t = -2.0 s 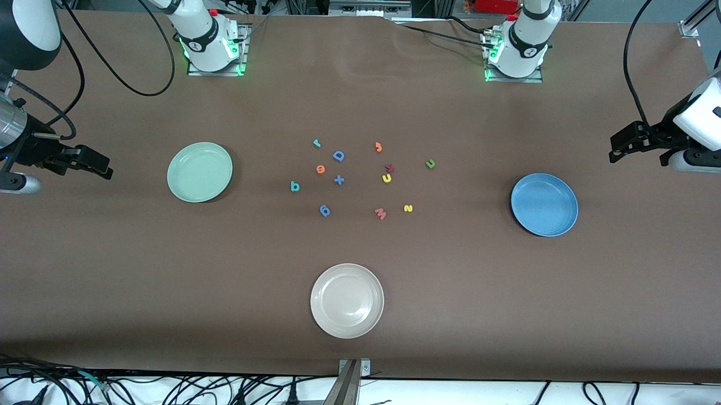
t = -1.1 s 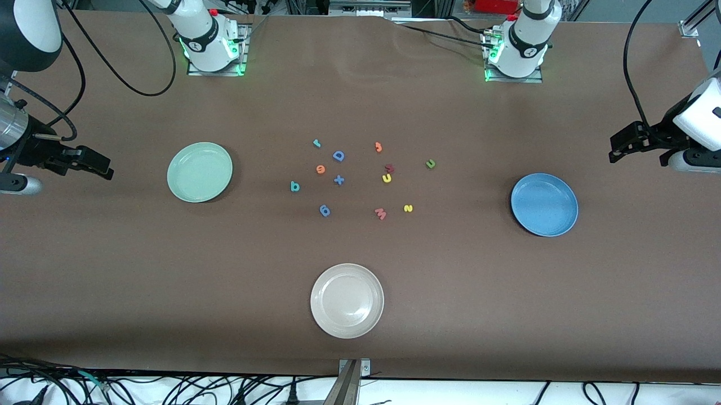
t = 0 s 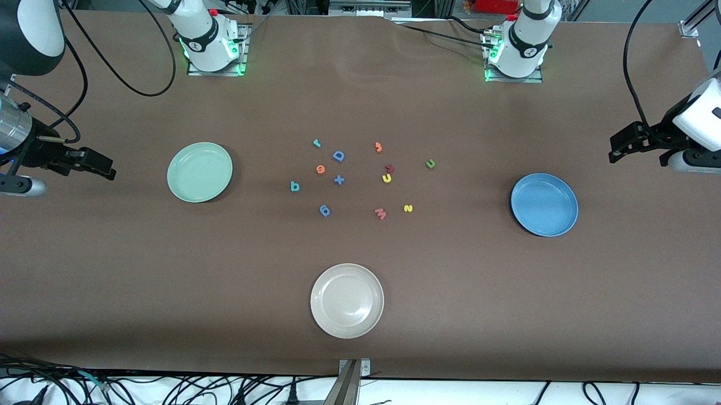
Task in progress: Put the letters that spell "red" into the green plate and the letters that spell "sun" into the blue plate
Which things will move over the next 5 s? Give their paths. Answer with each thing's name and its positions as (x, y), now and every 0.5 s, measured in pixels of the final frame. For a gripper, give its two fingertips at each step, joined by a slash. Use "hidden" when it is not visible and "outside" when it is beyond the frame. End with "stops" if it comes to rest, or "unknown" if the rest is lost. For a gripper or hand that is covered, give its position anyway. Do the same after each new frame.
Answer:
robot's right gripper: (72, 172)/(112, 176) (72, 172)/(113, 176) (72, 172)/(113, 176) (72, 172)/(113, 176) (73, 172)/(113, 176) (76, 171)/(116, 175) (103, 164)/(142, 166) (109, 169)/(148, 171) (110, 169)/(148, 171) (99, 159)/(138, 161) (95, 161)/(135, 164)

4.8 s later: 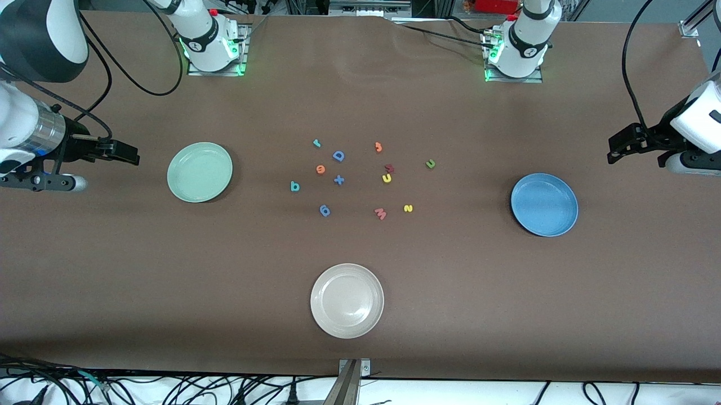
robot's left gripper: (610, 159)/(657, 162) (606, 160)/(652, 164) (604, 161)/(650, 164) (591, 174)/(635, 177) (553, 177)/(591, 178) (489, 169)/(522, 161) (453, 168)/(478, 152) (430, 175)/(451, 158) (424, 175)/(443, 158) (423, 171)/(440, 153) (422, 168)/(439, 150)
robot's right gripper: (97, 159)/(136, 161) (101, 164)/(141, 165) (99, 166)/(139, 168) (110, 172)/(149, 175) (119, 191)/(158, 192) (138, 188)/(175, 192) (216, 196)/(248, 206) (265, 210)/(294, 220) (273, 207)/(301, 212) (279, 189)/(307, 191) (279, 185)/(304, 188)

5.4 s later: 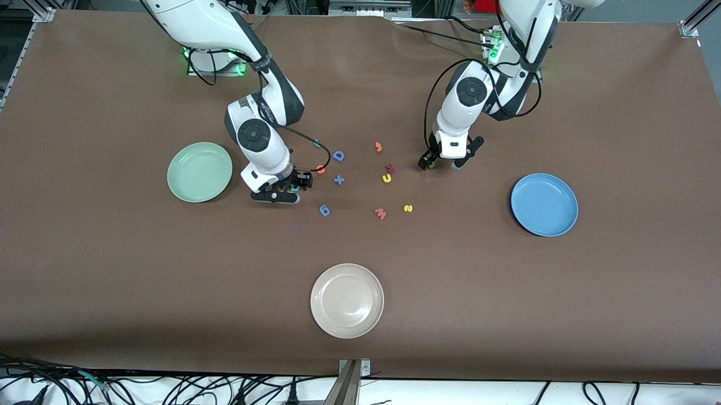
green letter n: (430, 164) (430, 164) (448, 176) (483, 189) (523, 199) (536, 204) stops
robot's left gripper: (422, 168)/(436, 153) (424, 164)/(430, 159) (435, 171)/(440, 167) (472, 187)/(479, 183) (533, 197)/(540, 194) (526, 200)/(551, 193) (468, 201)/(496, 192) (410, 202)/(439, 200) (403, 210)/(432, 210) (398, 204)/(425, 205) (405, 206)/(413, 206)
robot's right gripper: (283, 186)/(305, 188) (285, 187)/(304, 189) (288, 188)/(301, 189) (291, 189)/(299, 190) (268, 180)/(277, 181) (206, 177)/(216, 177) (196, 178)/(205, 179) (203, 173)/(211, 174) (214, 171)/(223, 171) (209, 170)/(230, 172) (238, 162)/(261, 166)

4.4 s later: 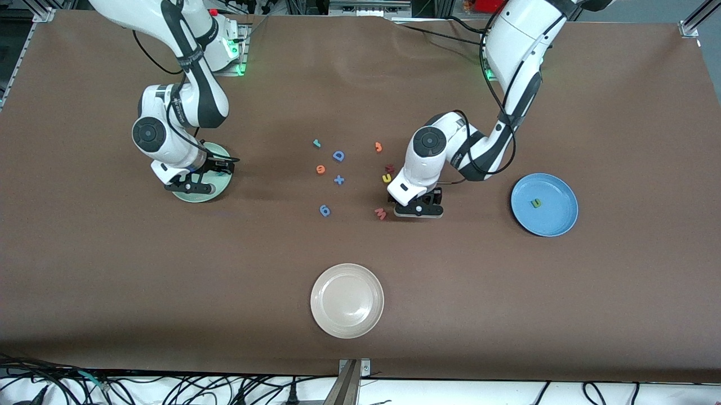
robot's left gripper: (398, 205)/(426, 206) (404, 206)/(414, 206) (412, 215)/(420, 214) (464, 225)/(472, 222) (529, 224)/(536, 221) (536, 209)/(554, 202) (489, 204)/(518, 196) (436, 195)/(465, 182) (392, 191)/(420, 181) (386, 196)/(414, 190) (375, 188)/(403, 182)
robot's right gripper: (208, 170)/(229, 172) (235, 162)/(258, 166) (268, 161)/(291, 167) (304, 163)/(330, 171) (301, 167)/(329, 174) (303, 167)/(331, 173) (309, 166)/(332, 172) (312, 167)/(327, 171) (316, 168)/(324, 171) (311, 173)/(319, 175) (264, 169)/(273, 172)

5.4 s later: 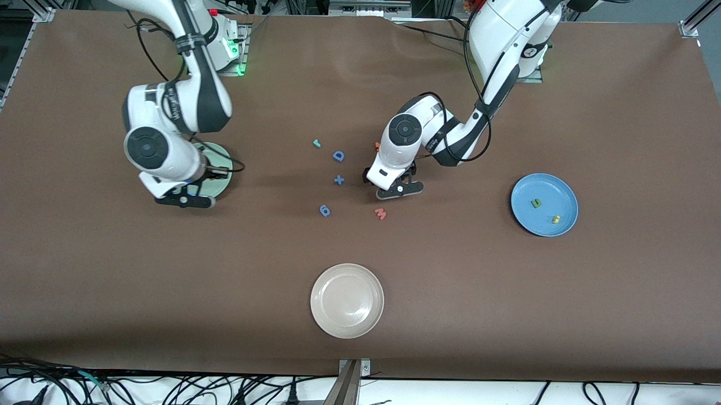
yellow letter u: hidden hidden hidden hidden hidden (512, 228) (526, 226) (540, 224) stops
robot's left gripper: (373, 182)/(400, 177) (372, 180)/(396, 176) (378, 177)/(386, 176) (391, 192)/(399, 190) (451, 215)/(459, 212) (522, 225)/(530, 223) (532, 217)/(549, 215) (541, 210)/(574, 207) (548, 186)/(583, 185) (583, 162)/(622, 163) (603, 144)/(649, 148)
robot's right gripper: (209, 174)/(218, 176) (188, 174)/(197, 175) (191, 171)/(199, 172) (184, 172)/(205, 174) (204, 167)/(226, 170) (249, 152)/(277, 158) (280, 144)/(310, 144) (294, 150)/(321, 141) (293, 156)/(319, 144) (300, 155)/(324, 144) (306, 149)/(329, 138)

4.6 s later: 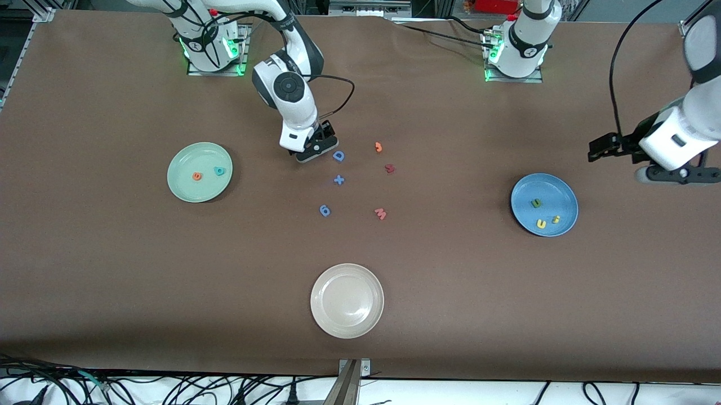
robot's left gripper: (590, 157)/(631, 159) (605, 143)/(651, 146) (610, 142)/(657, 146) (615, 143)/(662, 146) (614, 148)/(660, 151) (613, 154)/(658, 157) stops
robot's right gripper: (302, 154)/(326, 142) (306, 149)/(329, 138) (311, 147)/(324, 141) (316, 146)/(320, 144) (303, 142)/(308, 140) (236, 151)/(241, 150) (172, 169)/(177, 169) (181, 176)/(185, 176) (175, 175)/(180, 176) (173, 174)/(186, 177) (160, 185)/(191, 187)

